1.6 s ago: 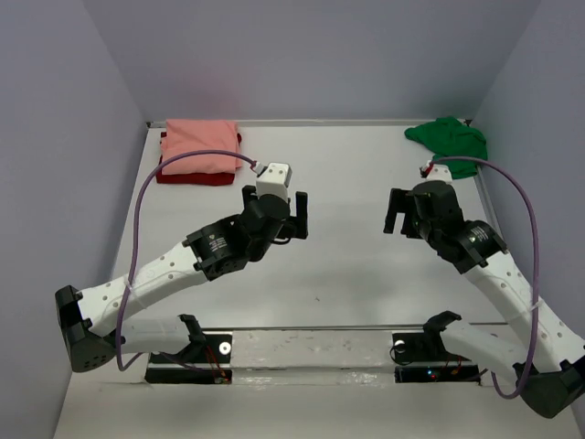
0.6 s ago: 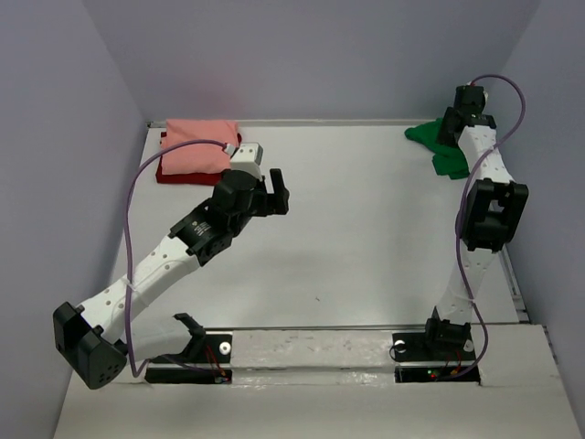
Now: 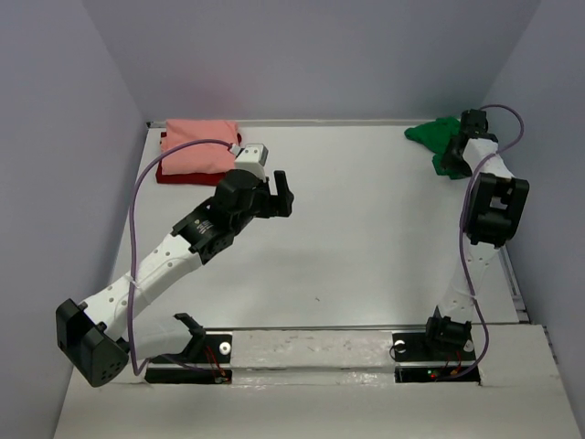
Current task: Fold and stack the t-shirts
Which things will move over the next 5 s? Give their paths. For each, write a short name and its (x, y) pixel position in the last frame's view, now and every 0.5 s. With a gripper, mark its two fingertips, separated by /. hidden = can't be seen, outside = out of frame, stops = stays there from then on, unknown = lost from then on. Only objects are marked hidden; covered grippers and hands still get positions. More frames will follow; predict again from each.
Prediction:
green t-shirt: (452, 145) (452, 145) (452, 145) (452, 144) (446, 140) (404, 136) (368, 154) (368, 190) (329, 182) (316, 187) (431, 150)
robot's left gripper: (263, 193)/(292, 195) (267, 195)/(296, 197) (270, 189)/(299, 191) (269, 189)/(298, 191) (225, 180)/(253, 173) (188, 169)/(216, 157) (175, 174)/(202, 161) (174, 173)/(201, 160) (173, 176)/(200, 162) (176, 177)/(203, 164) (180, 176)/(207, 163)
robot's right gripper: (447, 170)/(458, 174) (436, 158)/(449, 163) (435, 168)/(442, 171) (438, 169)/(438, 169) (449, 117)/(449, 117) (394, 90)/(394, 90) (440, 49)/(440, 49) (385, 79)/(385, 79) (254, 131)/(254, 131) (352, 78)/(352, 78) (468, 46)/(468, 46)

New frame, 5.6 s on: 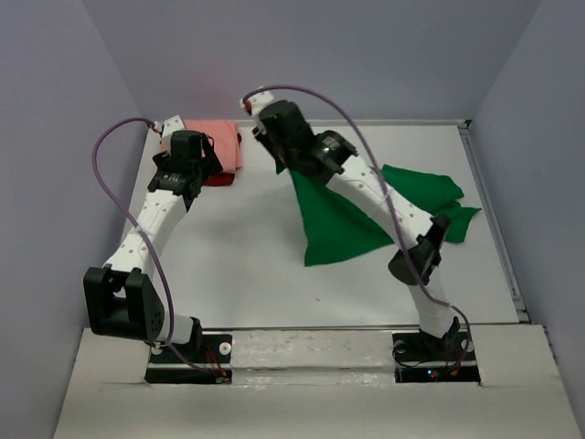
green t-shirt: (369, 210) (358, 220) (358, 220) (358, 220) (358, 220) (355, 218) (336, 206) (321, 197) stops
robot's left gripper: (183, 175)/(209, 163) (188, 175)/(215, 164) (286, 195)/(286, 195) (318, 225)/(318, 225) (310, 217)/(310, 217) (307, 211)/(307, 211) (280, 187)/(280, 187) (251, 179)/(251, 179) (274, 183)/(274, 183) (266, 222)/(266, 222) (271, 219)/(271, 219)
robot's right gripper: (281, 140)/(289, 133) (362, 112)/(369, 109) (412, 168)/(412, 168) (396, 190)/(396, 190) (398, 153)/(398, 153) (407, 126)/(407, 126) (413, 115)/(413, 115) (400, 151)/(410, 152) (411, 220)/(423, 222) (410, 229)/(418, 232) (402, 228)/(408, 230)

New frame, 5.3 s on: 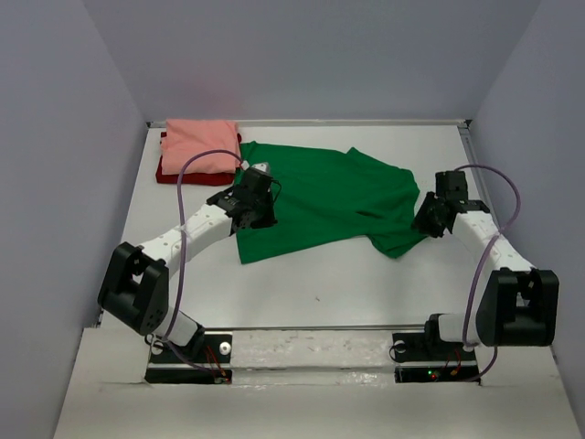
robot's left gripper: (272, 221)/(272, 221) (273, 222)/(273, 222) (273, 222)/(273, 222) (274, 222)/(274, 222) (274, 222)/(274, 222) (277, 243)/(277, 243) (284, 248)/(284, 248) (282, 248)/(282, 248) (264, 255)/(265, 255) (240, 257)/(253, 251) (245, 259)/(246, 259)
robot's right gripper: (414, 226)/(420, 229) (418, 224)/(423, 228) (433, 226)/(438, 231) (427, 234)/(431, 238) (428, 234)/(428, 234) (421, 210)/(421, 210) (407, 189)/(407, 189) (394, 198)/(394, 198) stops

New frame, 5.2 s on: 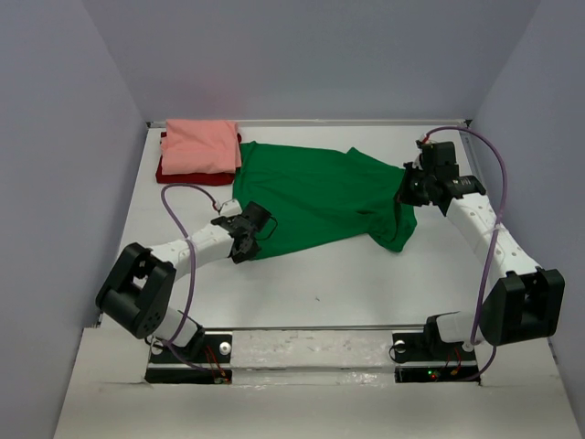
green t-shirt: (320, 196) (318, 180) (320, 170) (348, 201) (330, 193) (358, 190) (367, 190) (350, 190) (337, 184) (339, 179) (341, 178)
robot's left gripper: (246, 255)/(246, 255) (222, 171)/(222, 171) (158, 146)/(158, 146) (182, 132)/(182, 132) (203, 120)/(203, 120) (160, 134)/(160, 134) (180, 148)/(180, 148) (253, 145)/(253, 145) (238, 139)/(238, 139) (247, 140)/(247, 140) (257, 115)/(257, 115)
robot's right gripper: (394, 197)/(394, 197) (443, 135)/(443, 135) (561, 88)/(561, 88) (539, 75)/(539, 75) (457, 68)/(457, 68) (567, 101)/(567, 101) (537, 88)/(537, 88) (427, 81)/(427, 81) (432, 98)/(432, 98) (423, 114)/(423, 114) (441, 92)/(441, 92)

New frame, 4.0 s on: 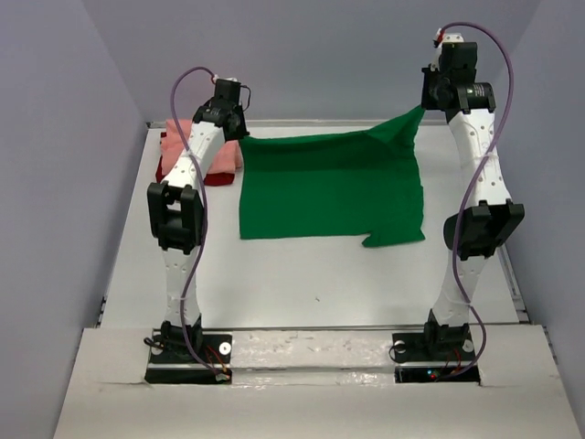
green t-shirt: (337, 184) (339, 179) (340, 177) (346, 214) (352, 248) (344, 233) (335, 220) (347, 194) (362, 167) (301, 230) (258, 268)
robot's left gripper: (240, 136)/(240, 136) (247, 141)/(247, 141) (249, 110)/(249, 110) (148, 162)/(148, 162) (235, 145)/(235, 145) (260, 157)/(260, 157) (252, 147)/(252, 147) (228, 137)/(228, 137) (190, 114)/(190, 114) (164, 157)/(164, 157) (179, 141)/(179, 141)
robot's right gripper: (431, 98)/(431, 98) (423, 113)/(423, 113) (465, 88)/(465, 88) outside (473, 93)/(473, 93) (418, 105)/(418, 105) (421, 109)/(421, 109) (435, 102)/(435, 102) (511, 92)/(511, 92) (583, 106)/(583, 106) (551, 87)/(551, 87)

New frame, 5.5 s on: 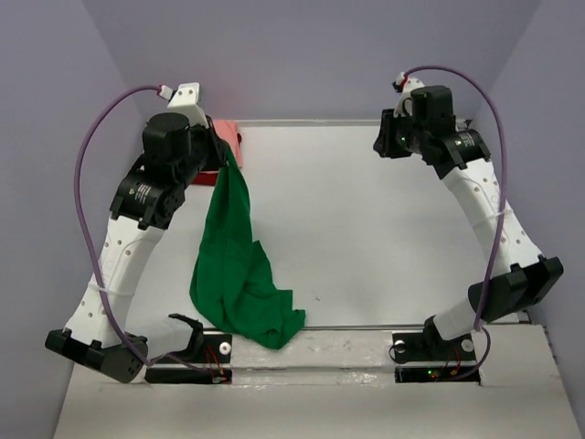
green t-shirt: (239, 273) (271, 255) (288, 254) (281, 272) (279, 272) (278, 272) (278, 272) (278, 272) (278, 272) (281, 268) (317, 233)
robot's left gripper: (226, 143)/(226, 143) (296, 139)/(296, 139) (270, 132)/(270, 132) (235, 168)/(235, 168) (221, 167)/(221, 167) (228, 170)/(228, 170) (228, 170)/(228, 170) (228, 170)/(228, 170) (229, 170)/(229, 170) (228, 170)/(228, 170) (229, 175)/(229, 175)
robot's right gripper: (374, 144)/(380, 144) (377, 154)/(379, 153) (370, 156)/(382, 155) (353, 202)/(364, 199) (334, 231)/(344, 228) (313, 243)/(320, 241) (309, 238)/(316, 236) (316, 245)/(324, 243) (312, 247)/(319, 245) (311, 248)/(311, 248) (334, 229)/(334, 229)

